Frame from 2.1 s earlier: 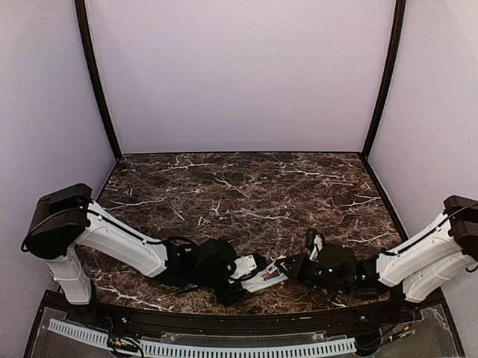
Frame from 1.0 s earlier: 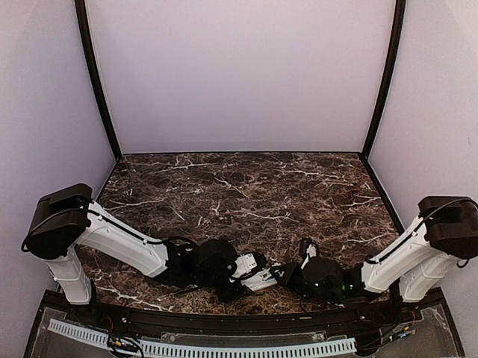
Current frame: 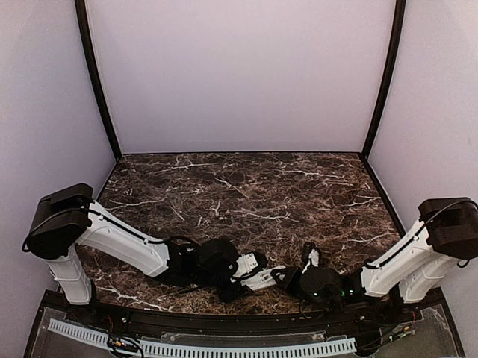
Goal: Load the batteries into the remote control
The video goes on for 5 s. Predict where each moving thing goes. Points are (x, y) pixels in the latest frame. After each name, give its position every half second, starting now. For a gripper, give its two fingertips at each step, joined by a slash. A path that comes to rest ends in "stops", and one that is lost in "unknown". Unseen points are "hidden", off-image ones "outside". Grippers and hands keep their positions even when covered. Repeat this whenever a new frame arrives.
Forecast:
white battery cover: (270, 276) (269, 260) (269, 247) (268, 246) (267, 246) (267, 247) (265, 251) (265, 254) (267, 255) stops
robot's left gripper: (245, 276)/(252, 293) (246, 257)/(256, 281) (252, 241)/(260, 263) (257, 239)/(264, 256) (261, 240)/(267, 255) (263, 244)/(266, 254) (259, 250)/(261, 259) (260, 251)/(262, 260) (261, 253)/(263, 262) stops
robot's right gripper: (272, 272)/(272, 272) (271, 255)/(271, 255) (269, 244)/(269, 244) (268, 244)/(268, 244) (267, 245)/(267, 245) (267, 245)/(267, 245) (292, 223)/(299, 230) (275, 238)/(287, 241) (270, 247)/(275, 249) (270, 251)/(272, 252) (271, 254)/(271, 255)

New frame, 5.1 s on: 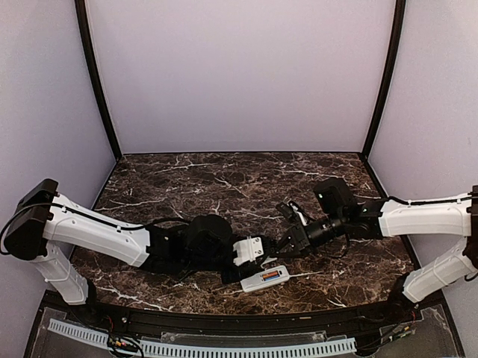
white battery cover: (268, 259) (274, 263) (272, 268) (270, 273) (270, 275) (270, 275) stops
robot's left gripper: (259, 251)/(262, 269) (241, 265)/(247, 289) (240, 275)/(244, 300) (243, 274)/(248, 297) (246, 275)/(250, 295) (247, 277)/(250, 293) (246, 277)/(250, 293) (247, 276)/(251, 295) (255, 272)/(259, 293) (265, 273)/(267, 287) (267, 272)/(269, 283)
robot's right gripper: (271, 254)/(272, 255) (278, 259)/(279, 259) (277, 264)/(277, 265) (277, 267)/(277, 267) (277, 268)/(277, 269) (276, 269)/(277, 270) (276, 271)/(276, 272) (272, 273)/(273, 274) stops

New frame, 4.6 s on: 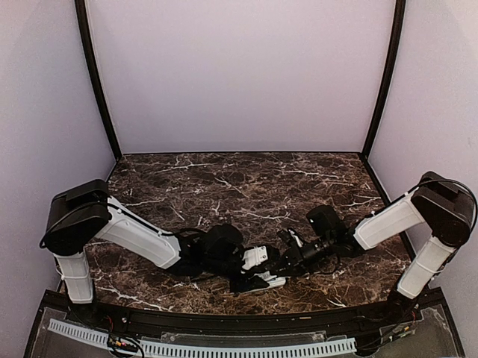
robot's right gripper: (271, 273)/(273, 274) (271, 273)/(272, 274) (271, 274)/(272, 275) (272, 267)/(278, 270) (278, 267)/(283, 269) (277, 270)/(278, 271) (276, 271)/(278, 272) (279, 273)/(281, 273) (277, 273)/(277, 273) stops

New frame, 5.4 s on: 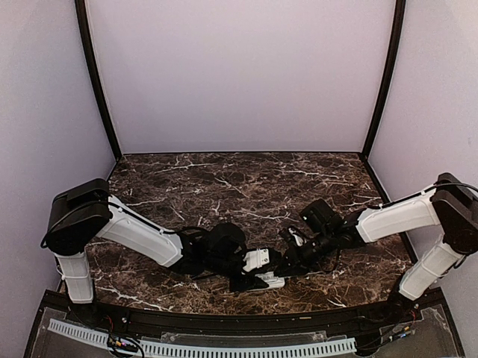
robot's left gripper: (265, 273)/(267, 287) (265, 273)/(266, 287) (263, 273)/(264, 290) (254, 272)/(256, 291) (248, 273)/(250, 291) stops

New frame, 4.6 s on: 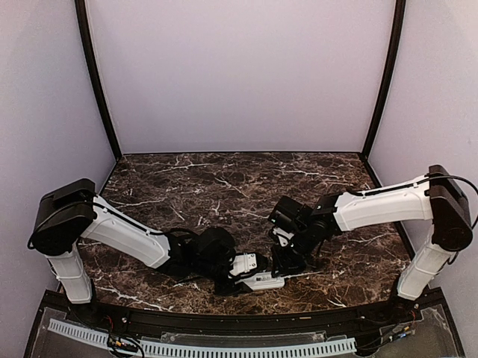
white remote control: (259, 281) (259, 281) (259, 281) (259, 281) (259, 281) (259, 281) (259, 281) (252, 255) (239, 203) (227, 187) (225, 184)
robot's left gripper: (249, 275)/(250, 291) (249, 275)/(250, 291) (249, 275)/(250, 291) (248, 270)/(250, 291) (215, 213)/(230, 233) (174, 200)/(198, 209) (169, 197)/(193, 205) (163, 192)/(186, 200) (197, 197)/(204, 218) (226, 179)/(224, 205) (230, 184)/(229, 196)
robot's right gripper: (273, 276)/(280, 275) (274, 274)/(274, 274) (271, 278)/(271, 278) (263, 270)/(271, 268) (252, 250)/(267, 231) (242, 297)/(246, 268) (245, 294)/(249, 273) (245, 289)/(248, 275) (232, 200)/(237, 187) (219, 177)/(220, 165) (219, 175)/(221, 164)

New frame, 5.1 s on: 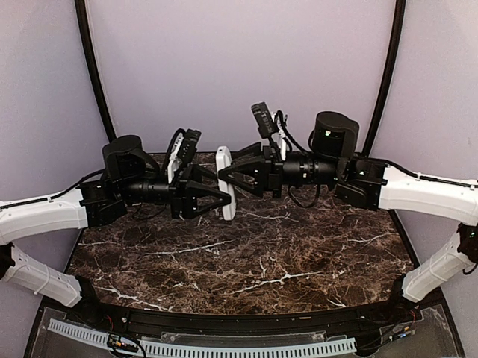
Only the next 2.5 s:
white remote control: (226, 183) (226, 200) (219, 232) (216, 235) stops
robot's left gripper: (230, 184)/(229, 196) (222, 213)/(235, 213) (209, 238)/(224, 237) (199, 241)/(229, 239) (194, 215)/(224, 211) (108, 200)/(134, 187)
robot's right gripper: (219, 175)/(221, 164) (248, 177)/(277, 169) (263, 200)/(293, 192) (263, 200)/(293, 193) (288, 192)/(317, 187) (349, 202)/(371, 210)

